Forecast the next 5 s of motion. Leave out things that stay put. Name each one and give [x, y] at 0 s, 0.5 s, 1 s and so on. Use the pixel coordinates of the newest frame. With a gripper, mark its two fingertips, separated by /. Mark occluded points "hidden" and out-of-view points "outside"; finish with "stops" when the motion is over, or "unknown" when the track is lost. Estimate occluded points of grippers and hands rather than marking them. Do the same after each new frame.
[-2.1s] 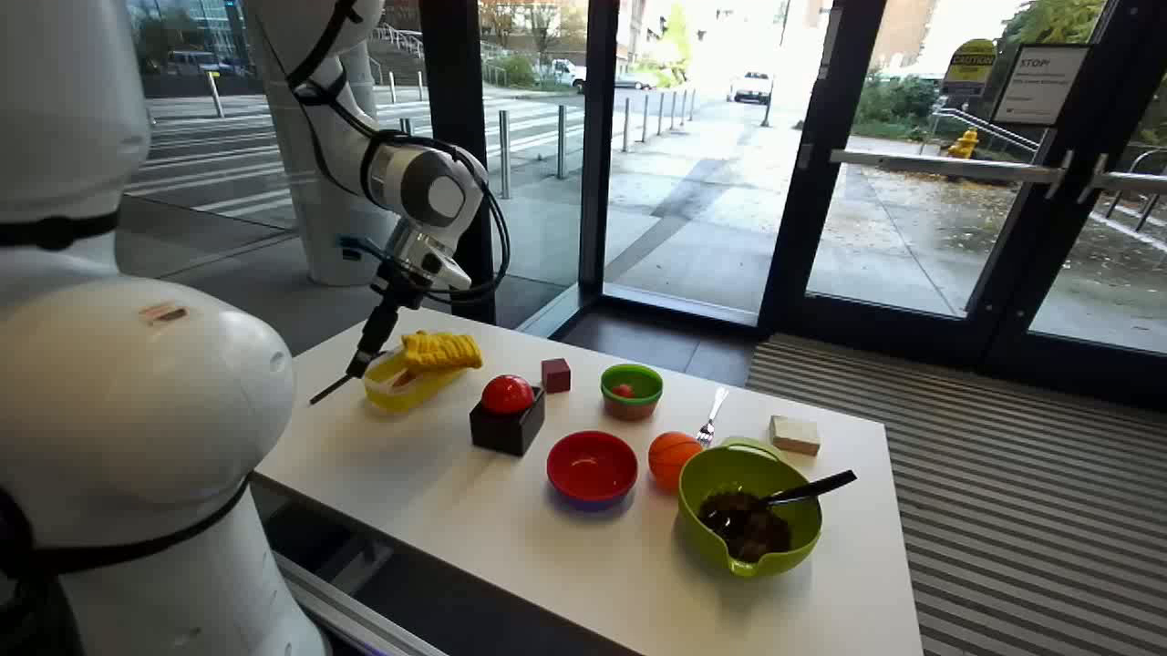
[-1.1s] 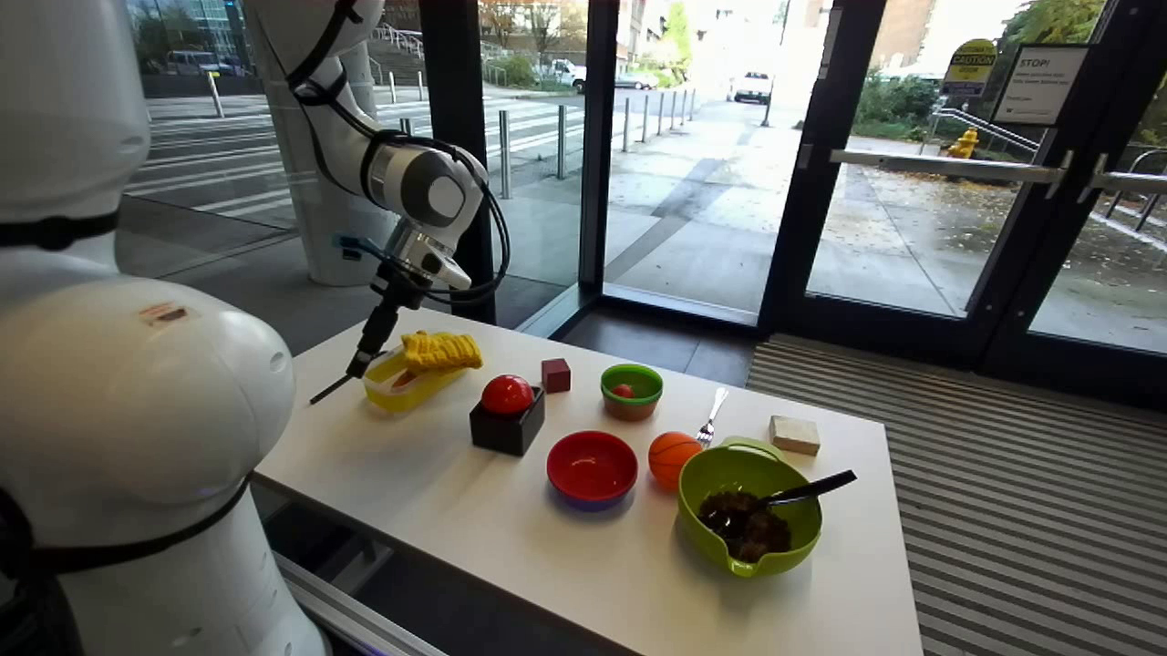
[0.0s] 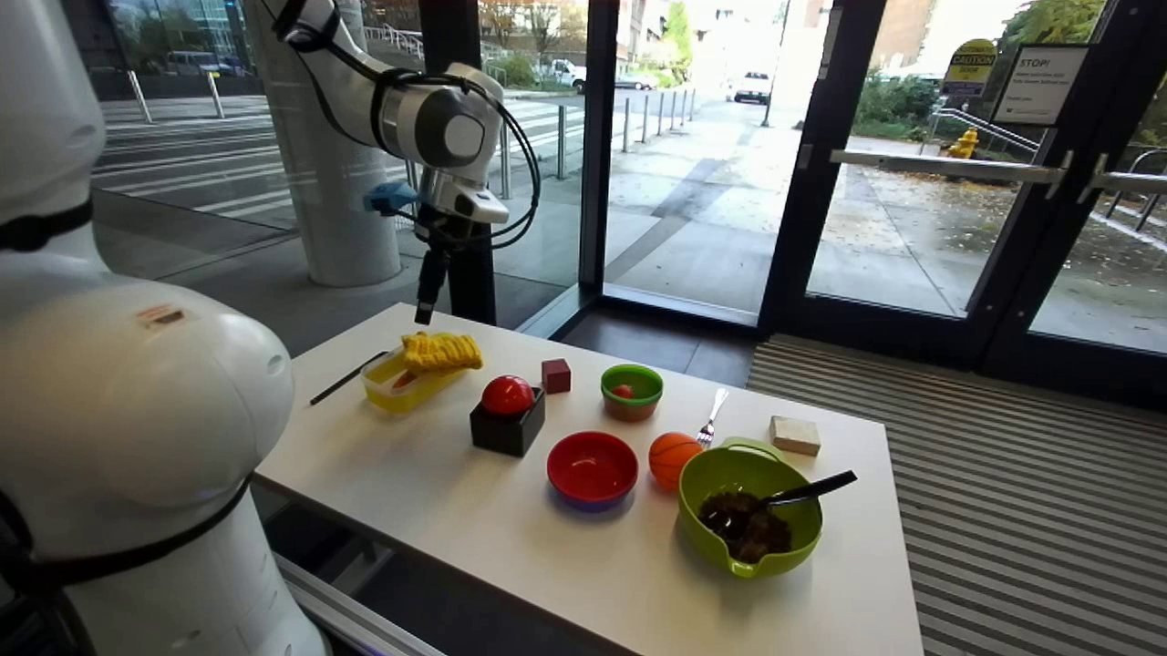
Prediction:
gripper: [421, 326]/[426, 307] [508, 288]/[510, 264] [597, 358]/[611, 322] [600, 363]/[614, 327] [704, 366]/[726, 327] [805, 394]/[837, 350] [820, 430]/[855, 387] [877, 460]/[920, 415] [882, 507]/[920, 465] [862, 518]/[870, 477] [879, 524]/[855, 481]

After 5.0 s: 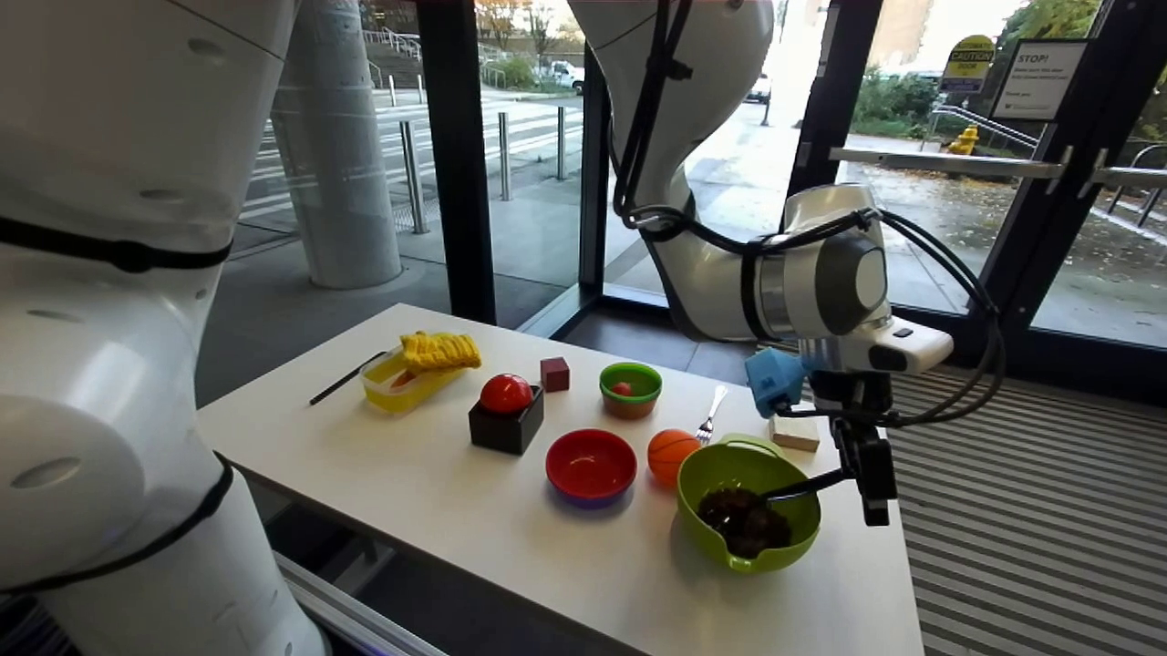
gripper: [879, 524]/[855, 481] [887, 508]/[855, 467] [874, 486]/[826, 447] [845, 502]/[795, 460] [868, 513]/[815, 471] [870, 505]/[818, 465] [870, 504]/[827, 472] [867, 504]/[853, 493] [877, 503]/[850, 484] [885, 505]/[835, 470] [869, 516]/[824, 482]

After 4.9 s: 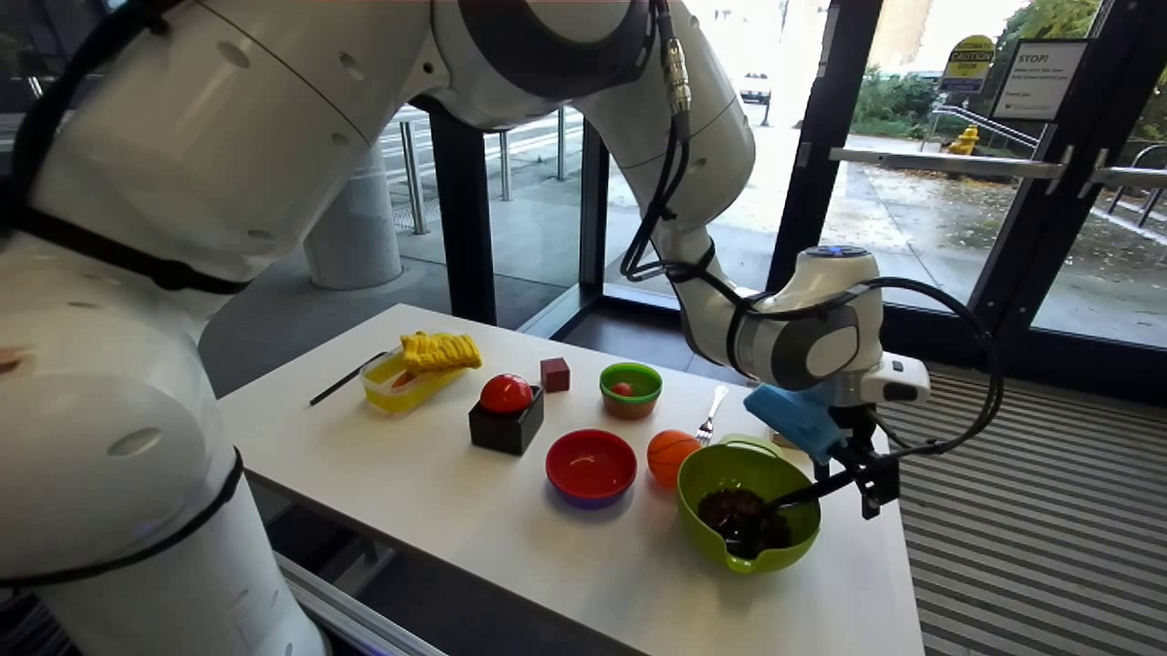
black plastic serving spoon: [786, 505] [786, 505] [785, 505] [784, 506] [783, 506] [784, 505] [795, 495] [814, 472] [814, 451] stops
gripper: [872, 515]/[824, 480] [871, 505]/[830, 476] [873, 492]/[836, 466] [865, 499]/[828, 473] [848, 496]/[836, 487] [849, 495]/[837, 486] [871, 478]/[860, 469] [898, 453]/[888, 442] [908, 430]/[899, 419] [898, 428]/[888, 417] [892, 434]/[881, 424]

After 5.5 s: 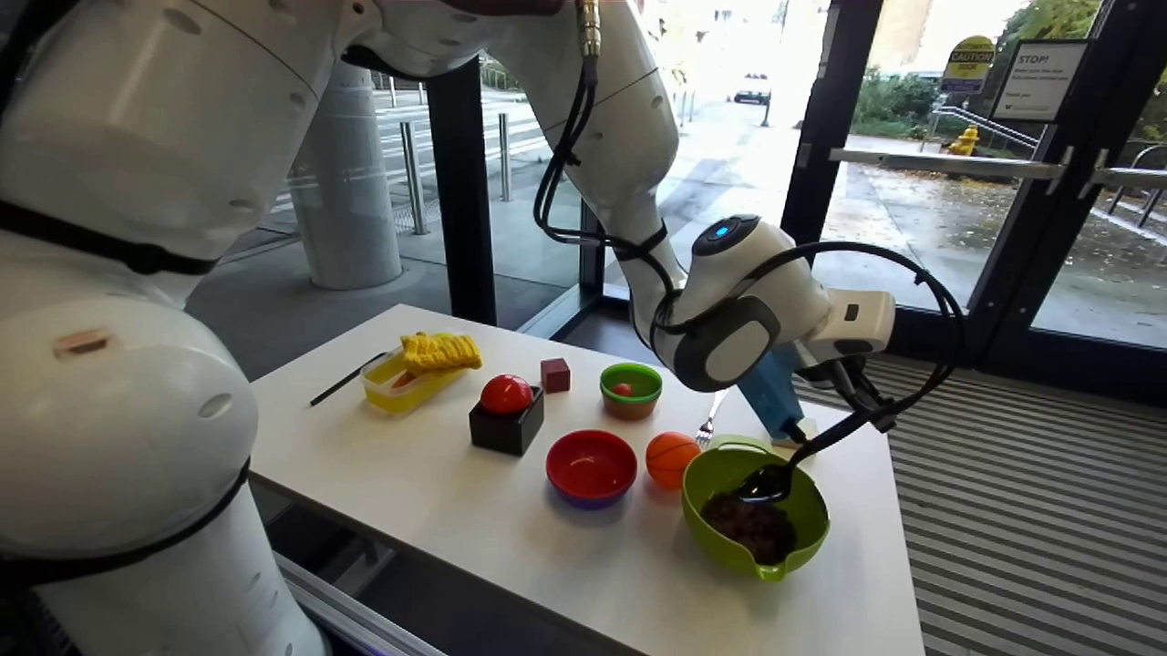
black plastic serving spoon: [806, 454] [814, 466] [802, 476] [791, 482] [784, 481] [807, 445] [815, 432] [826, 438] [831, 444] [822, 461] [805, 494]
gripper: [887, 427]/[876, 417] [895, 435]/[884, 425] [887, 455]/[877, 445] [863, 462]/[853, 454] [858, 459]/[848, 451] [895, 416]/[884, 408] [900, 410]/[889, 403] [915, 422]/[904, 415] [927, 419]/[915, 412] [911, 436]/[899, 429] [899, 474]/[884, 466]

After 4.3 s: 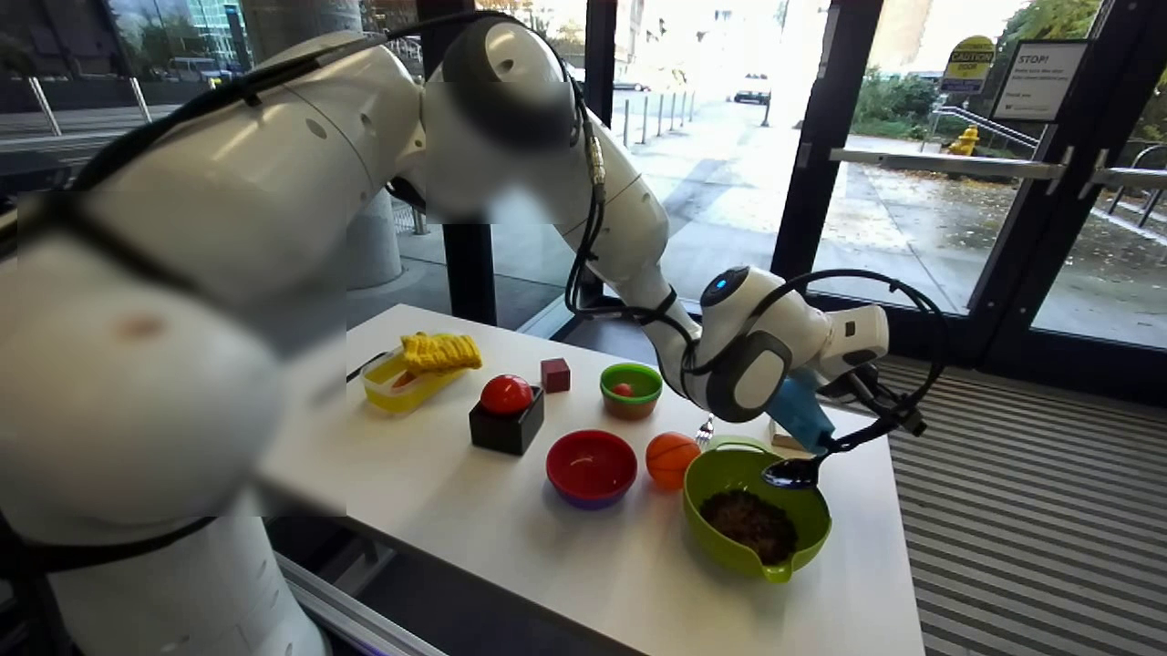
black plastic serving spoon: [828, 450] [811, 483] [781, 518] [755, 533] [767, 484] [781, 458] [787, 463] [788, 480] [784, 507] [783, 512] [797, 505]
gripper: [920, 429]/[908, 422] [902, 458]/[888, 450] [877, 508]/[861, 498] [854, 533]/[839, 522] [871, 483]/[858, 473] [888, 428]/[877, 418] [897, 439]/[887, 429] [892, 481]/[883, 471] [894, 501]/[870, 472] [877, 516]/[839, 475] [911, 478]/[865, 436]

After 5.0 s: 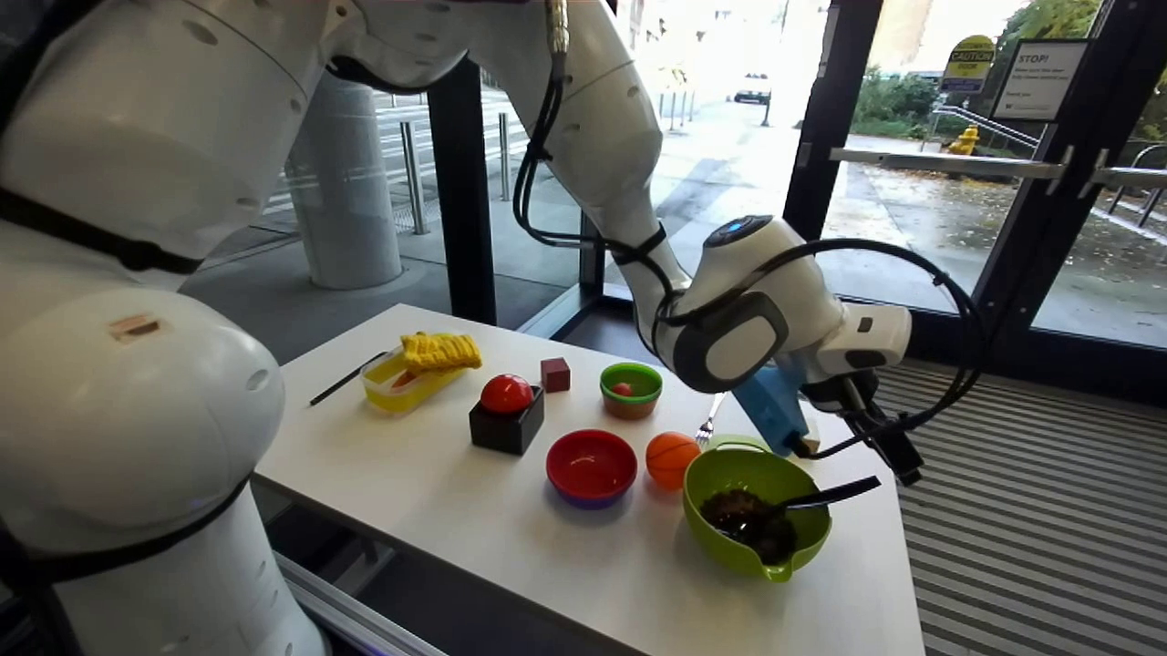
gripper: [911, 478]/[865, 436] [890, 463]/[850, 424] [879, 478]/[844, 441] [879, 496]/[846, 456] [888, 486]/[857, 447] [861, 441]/[844, 409] [886, 473]/[877, 442] [919, 500]/[908, 466] [907, 501]/[883, 465] [904, 504]/[864, 468] [893, 497]/[849, 463]

